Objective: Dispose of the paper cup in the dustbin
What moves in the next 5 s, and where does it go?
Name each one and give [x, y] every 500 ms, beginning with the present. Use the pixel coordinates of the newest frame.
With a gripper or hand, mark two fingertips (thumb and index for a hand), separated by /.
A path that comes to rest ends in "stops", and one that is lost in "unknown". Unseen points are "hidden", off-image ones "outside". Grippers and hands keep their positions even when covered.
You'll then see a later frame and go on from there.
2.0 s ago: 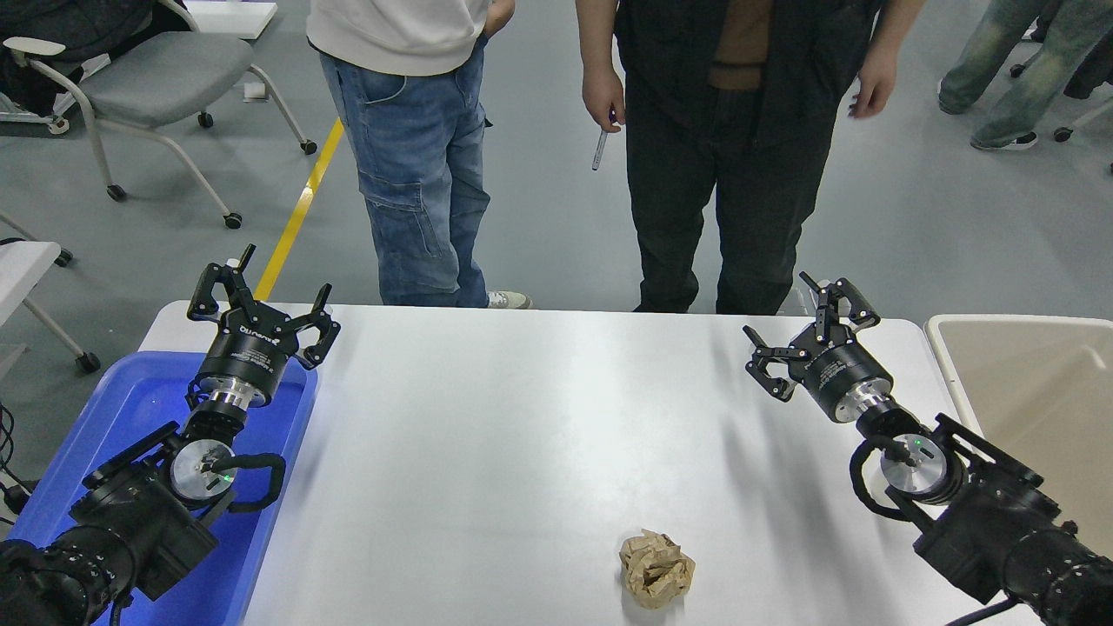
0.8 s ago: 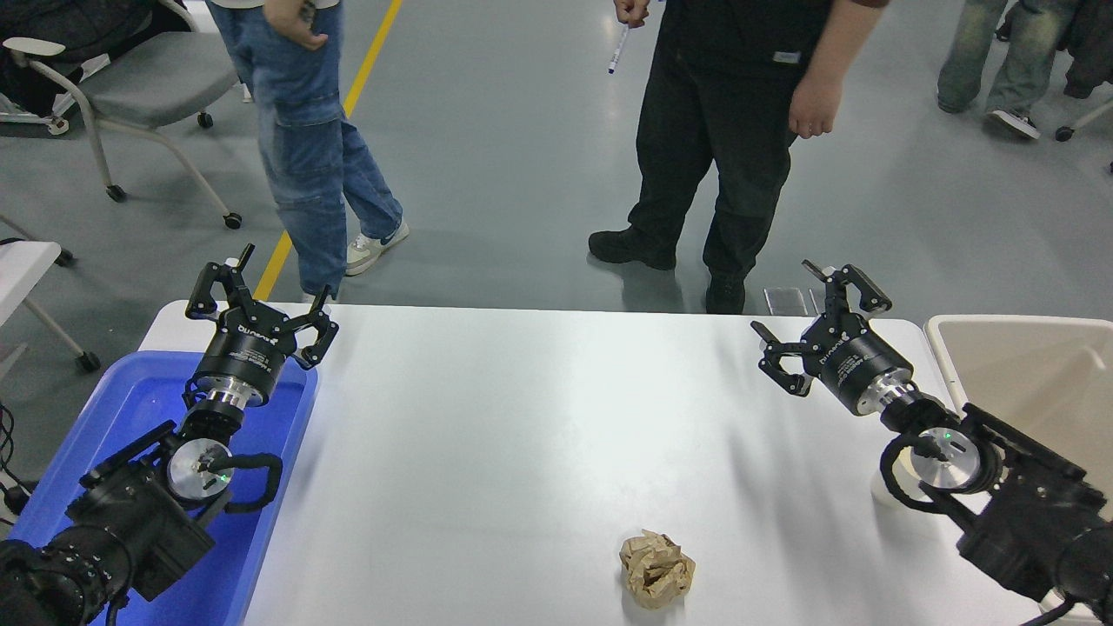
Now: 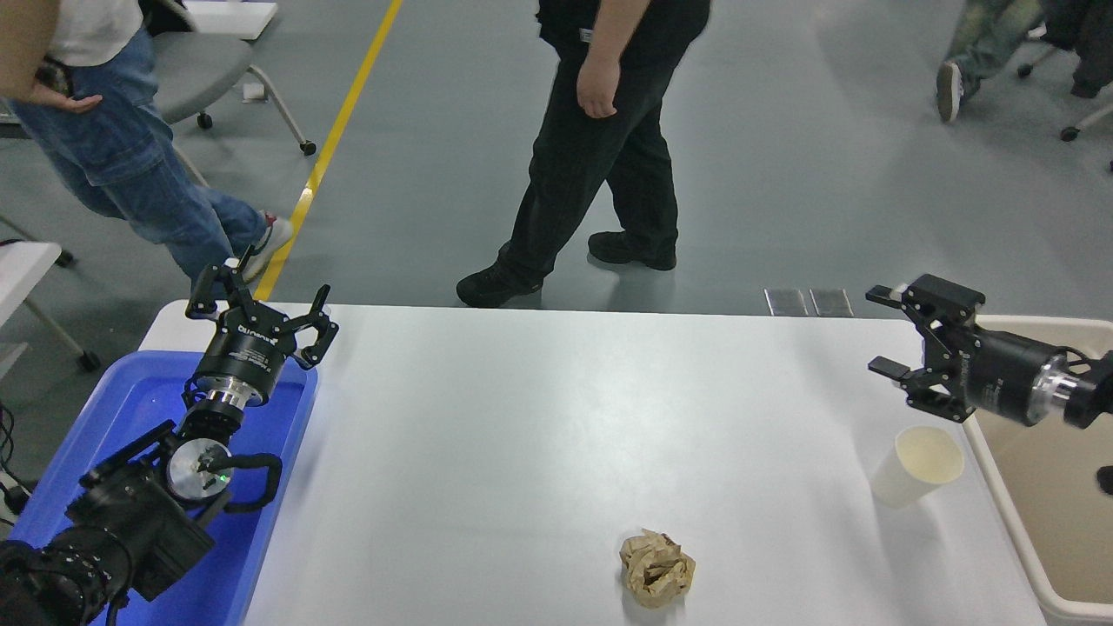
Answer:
white paper cup: [916, 466] [916, 466] [916, 466] [916, 466] [916, 466] [916, 466] [916, 466] [918, 467] [927, 470] [952, 445] [1004, 382]
right gripper: [871, 365]/[868, 294] [976, 369]/[923, 325] [971, 399]/[964, 388] [968, 431]/[959, 420] [947, 441]/[936, 425] [935, 458]/[924, 442] [926, 468]/[914, 452] [926, 476]/[916, 460] [941, 480]/[933, 464] [967, 451]/[959, 434] [1025, 385]/[1020, 370]
left hand of person in black: outside outside outside outside [195, 16]/[184, 23] [164, 31]/[154, 39] [152, 42]/[142, 51] [171, 42]/[161, 55] [173, 43]/[166, 57] [178, 41]/[170, 54] [184, 36]/[176, 51]
right hand of person in black: [581, 104]/[595, 118] [414, 118]/[400, 123] [402, 57]/[381, 72] [362, 18]/[342, 30] [300, 39]/[309, 52] [319, 49]/[330, 60] [319, 18]/[329, 29] [317, 15]/[327, 25] [333, 13]/[344, 23] stops
hand of person in jeans: [70, 90]/[101, 99] [4, 115]/[11, 121] outside outside outside outside outside outside outside outside outside

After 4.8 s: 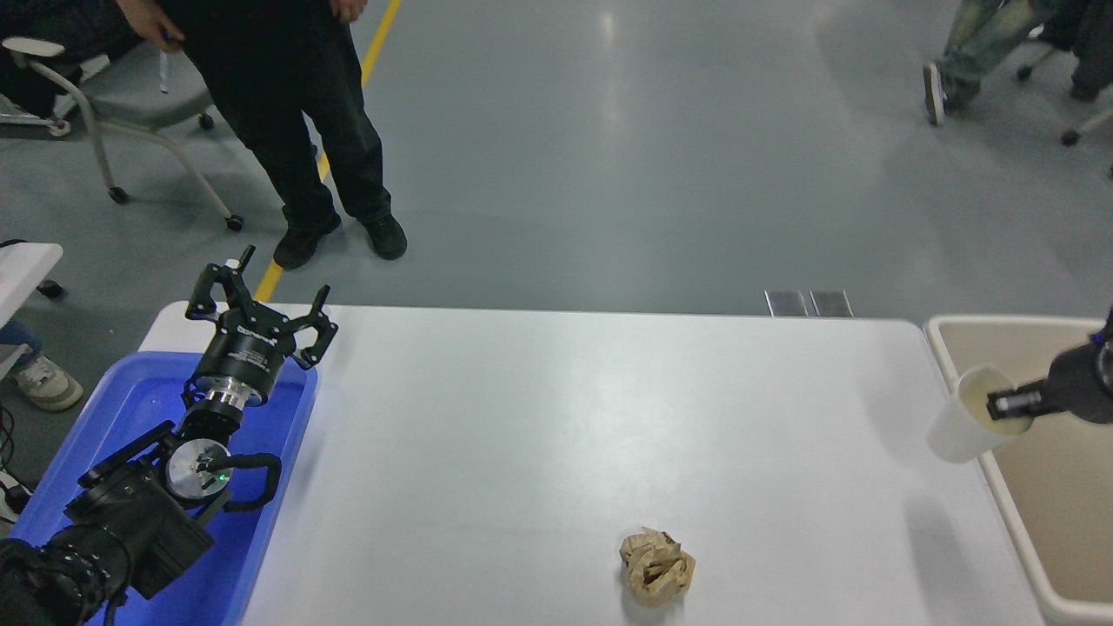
white paper cup: [976, 414] [1051, 330] [1108, 339] hidden hidden hidden [1110, 450] [1090, 471] hidden hidden hidden
right gripper: [995, 416]/[988, 400] [1076, 335]/[1074, 319] outside outside outside outside outside outside outside outside outside

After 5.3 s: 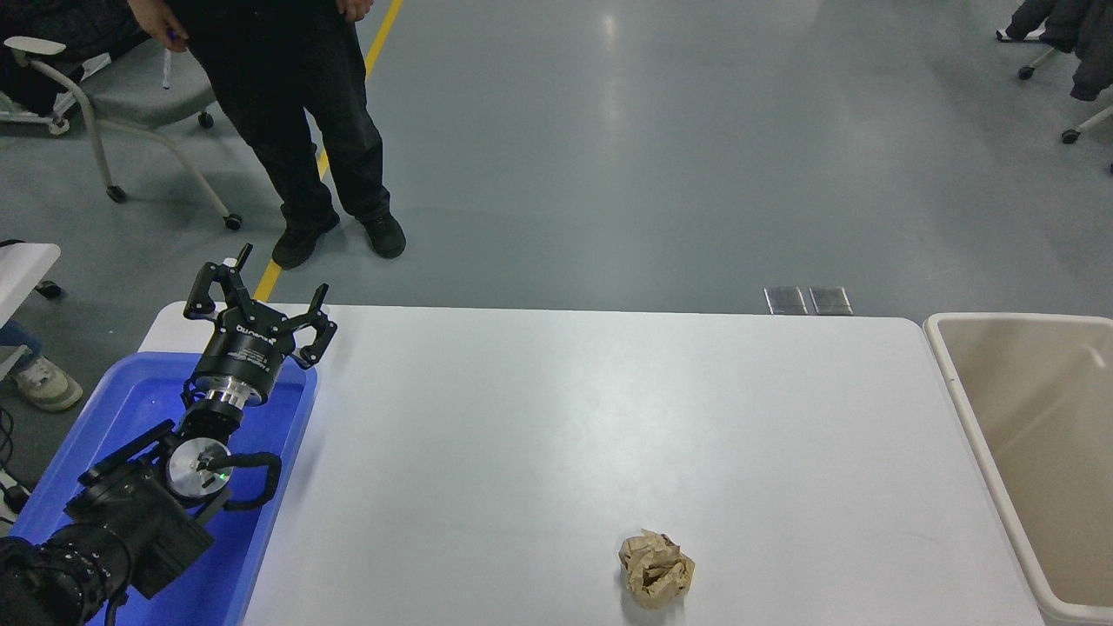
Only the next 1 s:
right gripper: outside [979, 289]/[1037, 212] [831, 280]/[881, 210]

